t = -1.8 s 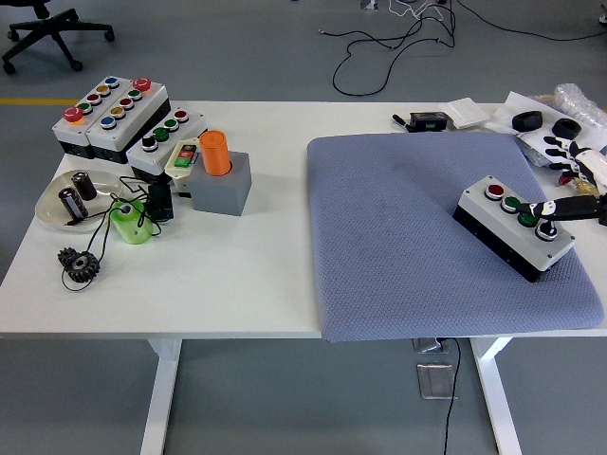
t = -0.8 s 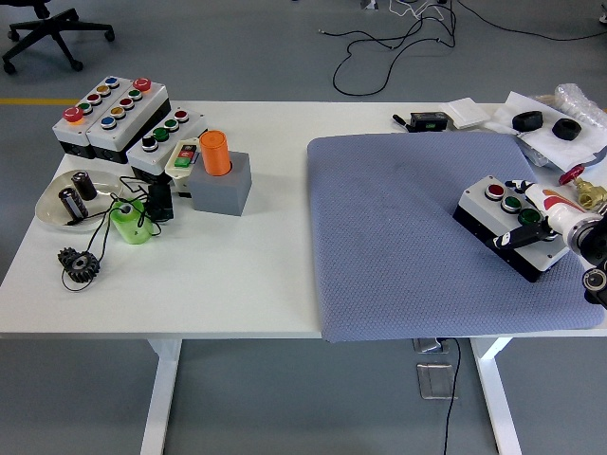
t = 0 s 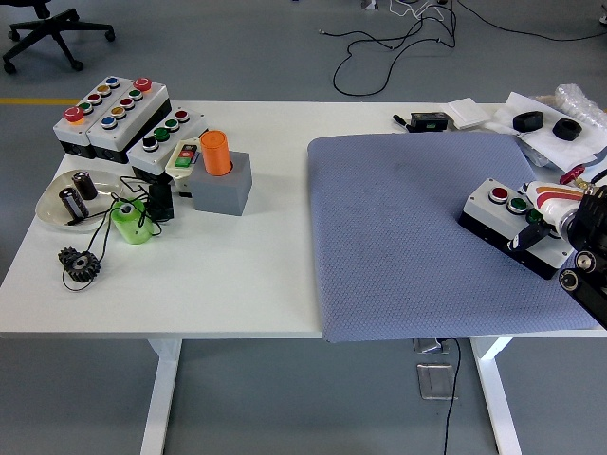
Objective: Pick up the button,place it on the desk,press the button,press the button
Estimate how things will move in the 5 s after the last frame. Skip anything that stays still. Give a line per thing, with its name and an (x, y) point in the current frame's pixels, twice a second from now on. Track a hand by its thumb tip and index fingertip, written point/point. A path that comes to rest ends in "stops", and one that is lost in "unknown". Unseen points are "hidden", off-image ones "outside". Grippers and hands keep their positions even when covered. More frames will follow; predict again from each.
white and black four-button control box: (519, 228) (524, 219) (468, 232) (446, 253) (431, 251) (438, 252) stops
white and black five-fingered robot hand: (507, 248)/(519, 192) (511, 239)/(529, 184) (462, 259)/(456, 195) (446, 280)/(422, 218) (434, 278)/(404, 217) (444, 278)/(410, 220) (450, 277)/(415, 219) (449, 275)/(412, 218) (441, 273)/(404, 215) (428, 268)/(394, 209) (427, 217)/(409, 141)

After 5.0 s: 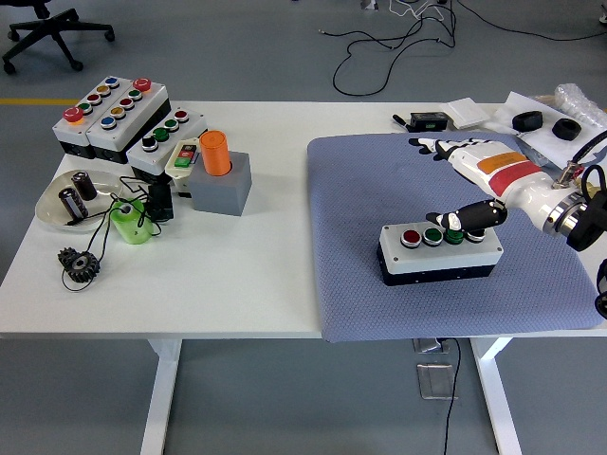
white and black five-fingered robot hand: (427, 217)/(409, 141) (445, 241)/(423, 201) (454, 256)/(432, 230) (454, 258)/(433, 231) (444, 255)/(421, 231) (436, 260)/(412, 236) (439, 251)/(412, 221) (456, 178)/(454, 129) (519, 122)/(539, 67) (566, 116)/(593, 67) (575, 120)/(605, 71)

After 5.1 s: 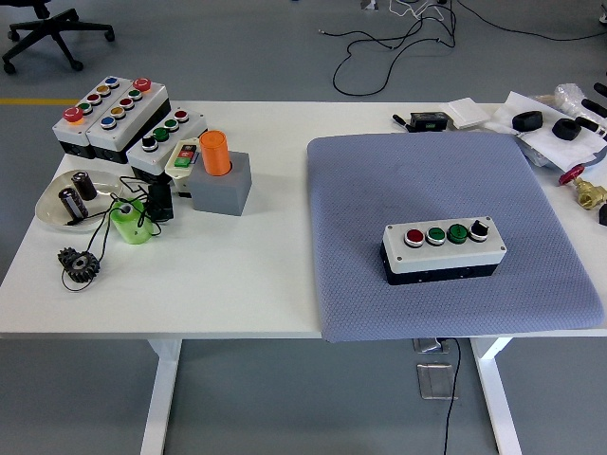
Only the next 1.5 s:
white and black five-fingered robot hand: (576, 120)/(605, 72) (564, 123)/(602, 80) (562, 125)/(595, 83) (561, 129)/(591, 87)

